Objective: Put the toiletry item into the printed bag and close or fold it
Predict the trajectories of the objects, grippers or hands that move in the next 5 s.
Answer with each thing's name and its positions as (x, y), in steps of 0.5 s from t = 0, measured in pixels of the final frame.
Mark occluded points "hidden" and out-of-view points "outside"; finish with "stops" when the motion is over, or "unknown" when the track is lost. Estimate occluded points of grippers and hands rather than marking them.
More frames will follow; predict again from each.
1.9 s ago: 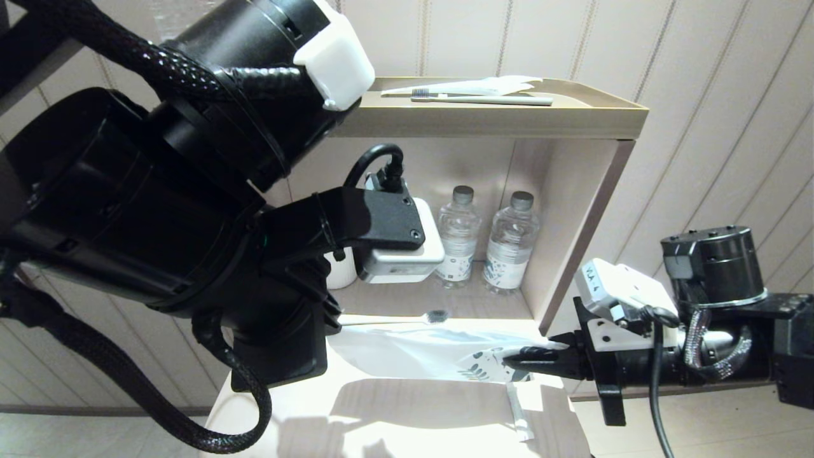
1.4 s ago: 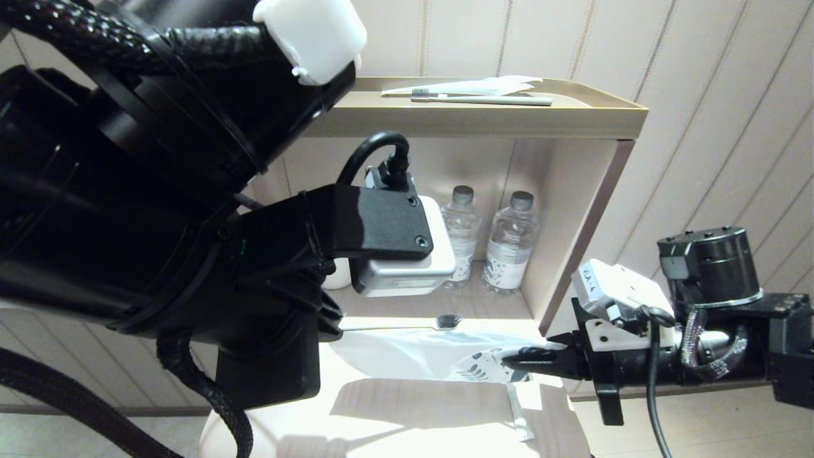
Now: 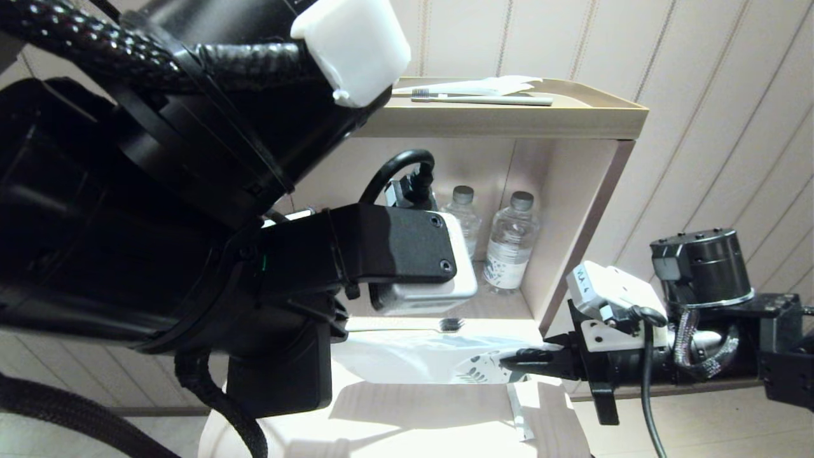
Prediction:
white toothbrush with dark bristles: (397, 328) (395, 339) (389, 348) (381, 347) (383, 337) (384, 336) (386, 347) (419, 340) (431, 340) (444, 341) (457, 341)
robot's left gripper: (333, 321) (335, 329) (328, 344) (321, 345) (323, 322) (326, 329) (331, 340) (363, 337) (388, 346) (386, 344) (399, 346)

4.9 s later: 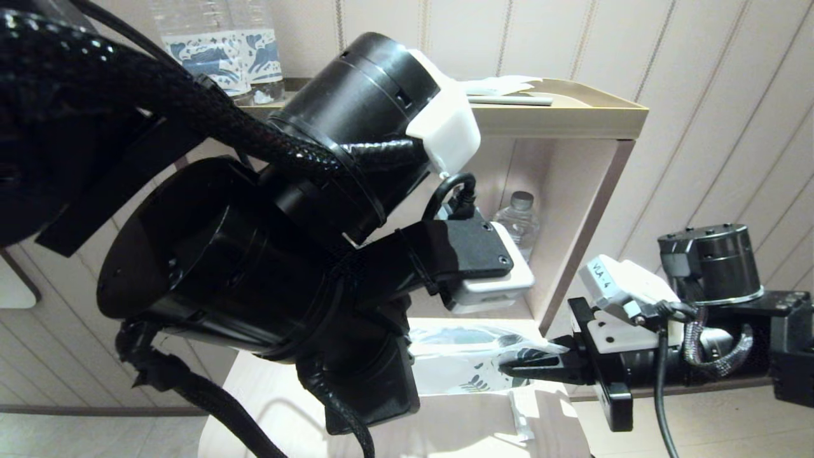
white toothbrush with dark bristles: (458, 342) (448, 334) (445, 332) (439, 350) (446, 379) (454, 408) (460, 434) hidden (563, 239) (590, 218) (589, 233)
white bag with blue leaf print: (448, 360) (449, 362) (449, 365) (448, 364) (445, 391) (442, 419) (440, 445) (444, 453) (436, 446) (412, 428) (412, 403)
robot's left gripper: (399, 346) (389, 335) (385, 333) (371, 356) (374, 361) (363, 380) (359, 425) (349, 434) (480, 238) (519, 272) (519, 280)
robot's right gripper: (524, 363) (525, 368) (524, 376) (525, 372) (523, 385) (522, 415) (524, 447) outside (524, 444) (523, 406) (517, 388)

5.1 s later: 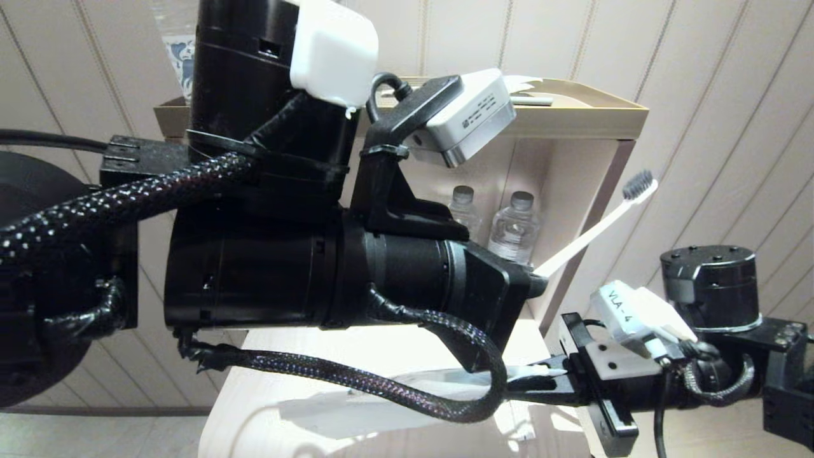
white toothbrush with dark bristles: (588, 237) (592, 260) (577, 293) (575, 276) (572, 286) (557, 288) (541, 314) (518, 337) (495, 336) (492, 312) (490, 303)
white bag with blue leaf print: (413, 399) (420, 383) (420, 385) (417, 384) (417, 387) (418, 388) (421, 387) (426, 387) (430, 382) (429, 374) (429, 368)
robot's left gripper: (519, 284) (529, 306) (518, 336) (519, 313) (514, 327) (506, 322) (485, 350) (452, 374) (433, 373) (431, 355) (429, 342)
robot's right gripper: (518, 383) (516, 374) (514, 374) (513, 376) (512, 377) (512, 378) (512, 378) (513, 378) (513, 377) (510, 367) (511, 361)

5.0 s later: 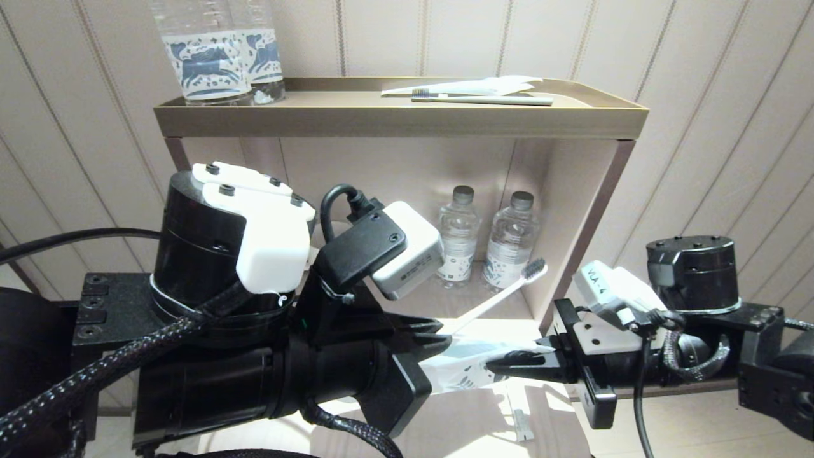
white toothbrush with dark bristles: (490, 303) (482, 301) (475, 299) (460, 295) (440, 291) (430, 295) (443, 310) (445, 330) (449, 321) stops
robot's left gripper: (429, 342) (424, 332) (417, 333) (407, 329) (384, 320) (373, 323) (396, 338) (398, 349) (388, 345) (387, 345) (390, 352)

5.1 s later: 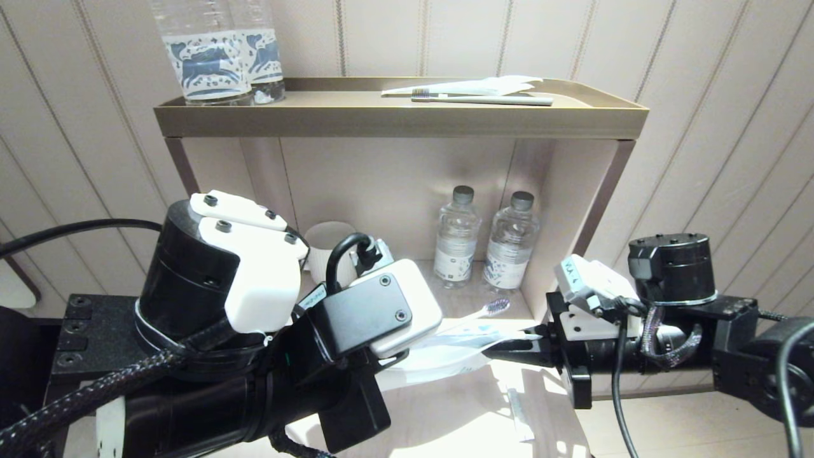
white toothbrush with dark bristles: (454, 324) (459, 356) (461, 357) (460, 356) (459, 355) hidden hidden hidden hidden hidden hidden
robot's left gripper: (390, 352) (391, 353) (392, 325) (402, 286) (474, 364) (523, 432) (516, 373) (495, 345) (496, 319) (481, 342) (475, 339)

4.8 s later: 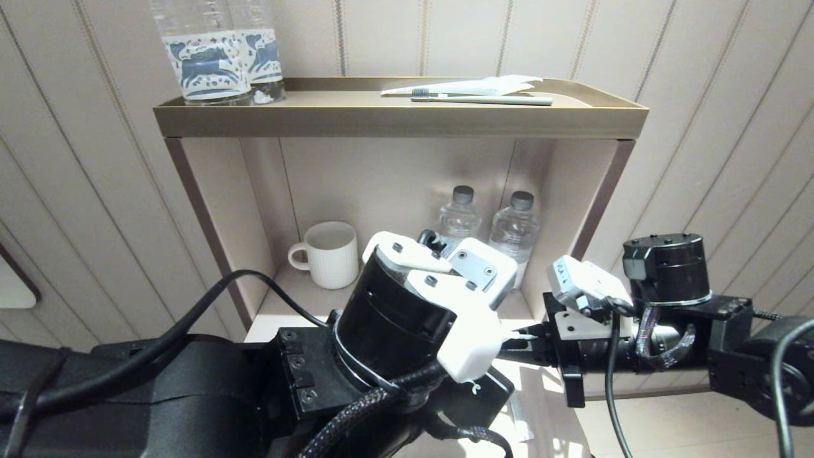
white bag with blue leaf print: (430, 352) (430, 352) hidden hidden hidden hidden (426, 327) (424, 321) (425, 316) (432, 294) (435, 283)
robot's left gripper: (472, 348) (484, 323) (517, 329) (513, 343) (500, 359) (497, 349) (441, 362) (351, 367) (313, 380) (342, 414) (409, 426)
robot's right gripper: (500, 346) (500, 346) (499, 346) (499, 347) (499, 348) (499, 346) (500, 320) (501, 312) (504, 311) (509, 292) (511, 282)

